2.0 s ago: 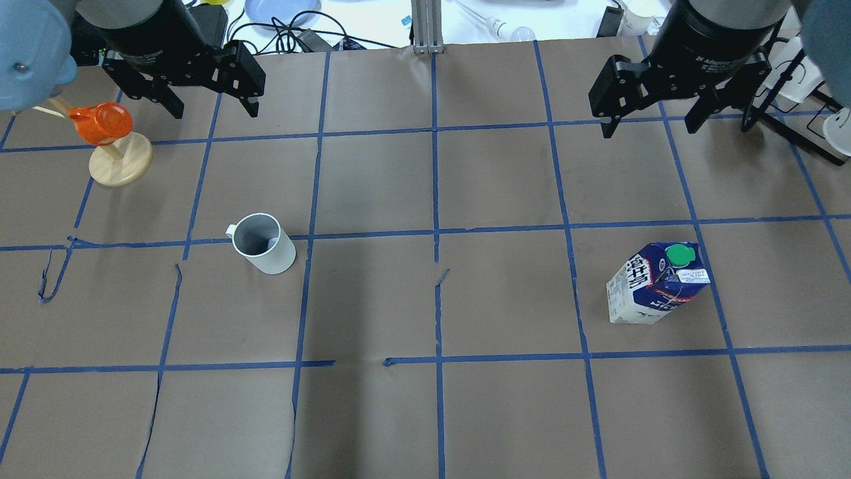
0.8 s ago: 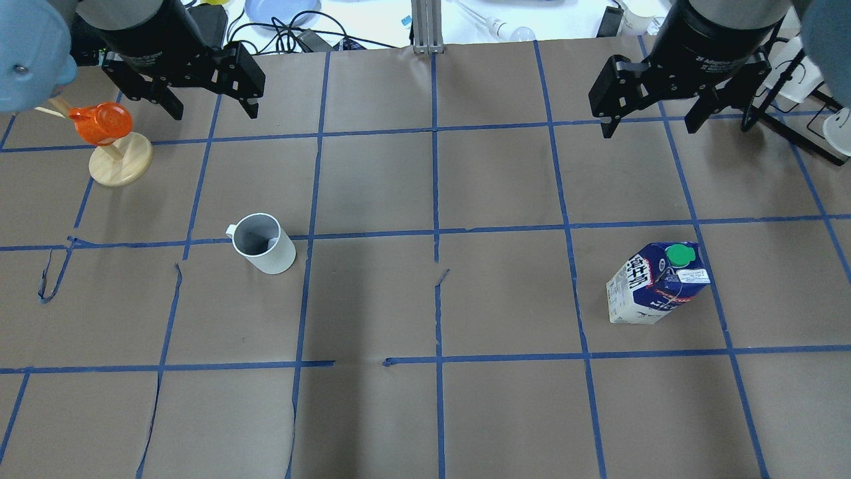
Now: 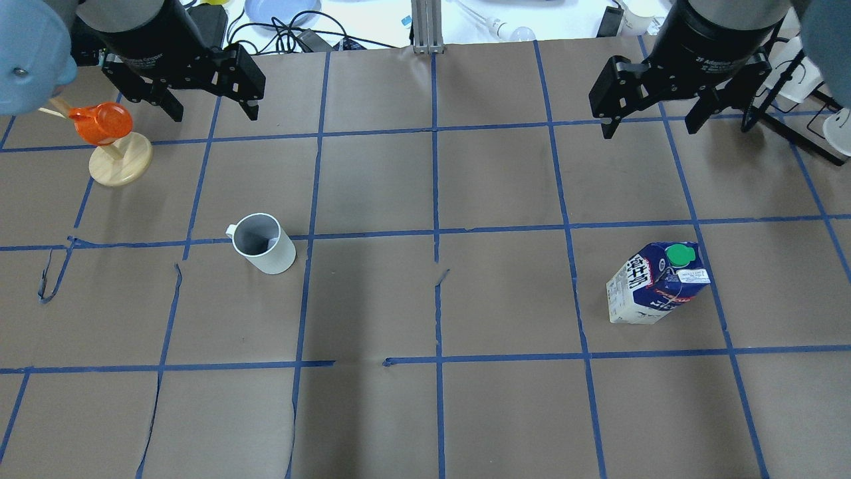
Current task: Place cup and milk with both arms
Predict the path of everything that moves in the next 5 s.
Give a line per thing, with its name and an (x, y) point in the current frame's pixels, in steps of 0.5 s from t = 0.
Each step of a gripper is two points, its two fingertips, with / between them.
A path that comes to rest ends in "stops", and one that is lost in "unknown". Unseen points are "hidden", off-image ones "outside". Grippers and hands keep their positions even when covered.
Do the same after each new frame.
white mug: (263, 243) (263, 243) (263, 243) (263, 243) (263, 243) (266, 239) (284, 220) (342, 179) (400, 138) (411, 137) (416, 141)
robot's left gripper: (184, 116)/(252, 114) (164, 138)/(231, 135) (143, 213)/(199, 202) (182, 237)/(231, 225) (208, 240)/(249, 229) (237, 246)/(250, 242) (258, 220)/(260, 220) (321, 154)/(323, 153) (380, 134)/(382, 133) (397, 138)/(399, 138) (402, 142)/(404, 141)
robot's right gripper: (608, 132)/(685, 127) (608, 132)/(685, 128) (608, 132)/(685, 128) (608, 133)/(685, 129) (608, 133)/(685, 129) (608, 133)/(685, 129) (608, 133)/(685, 129) (608, 134)/(684, 129) (610, 134)/(686, 128) (609, 136)/(683, 131) (626, 164)/(694, 157)

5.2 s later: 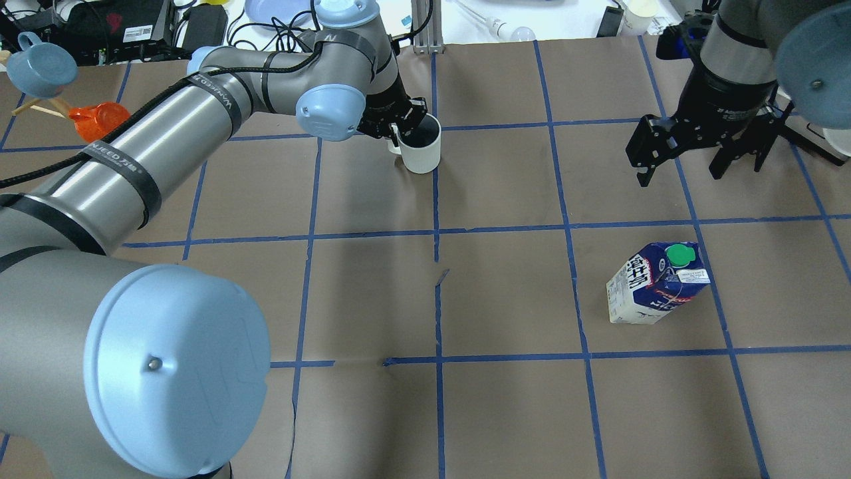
blue and white milk carton: (654, 283) (654, 283) (654, 283) (656, 271) (659, 246) (662, 221) (631, 149) (597, 124) (546, 112) (495, 115) (474, 120)
robot's left gripper: (397, 140)/(404, 139) (342, 129)/(380, 122) (220, 104)/(279, 99) (163, 118)/(231, 114) stops
robot's right gripper: (643, 180)/(710, 174) (656, 228)/(720, 226) (648, 260)/(711, 260) (650, 274)/(706, 273) (665, 269)/(695, 268) (663, 208)/(693, 208) (630, 130)/(660, 128) (594, 101)/(620, 99) (539, 91)/(559, 91) (486, 94)/(506, 96) (466, 99)/(485, 102)

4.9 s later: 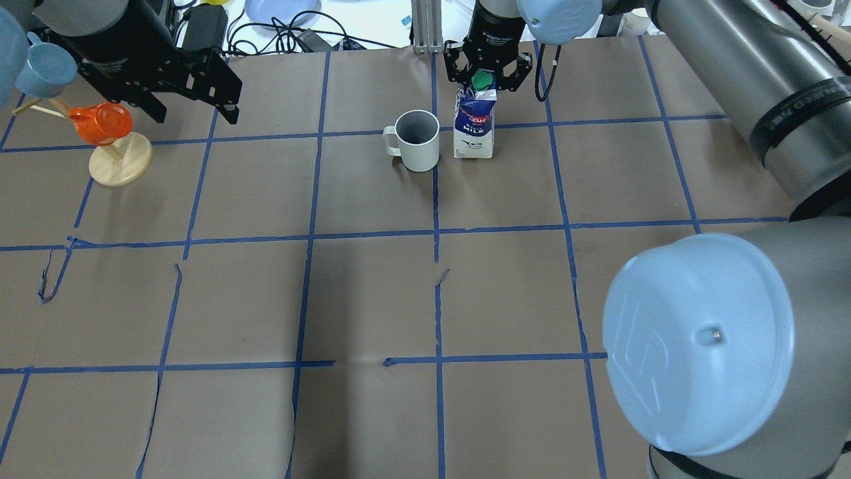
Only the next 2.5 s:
robot's right gripper: (468, 98)/(487, 101) (460, 101)/(483, 105) (451, 90)/(497, 97) (475, 59)/(537, 64) (547, 115)/(623, 107) (573, 149)/(651, 141)

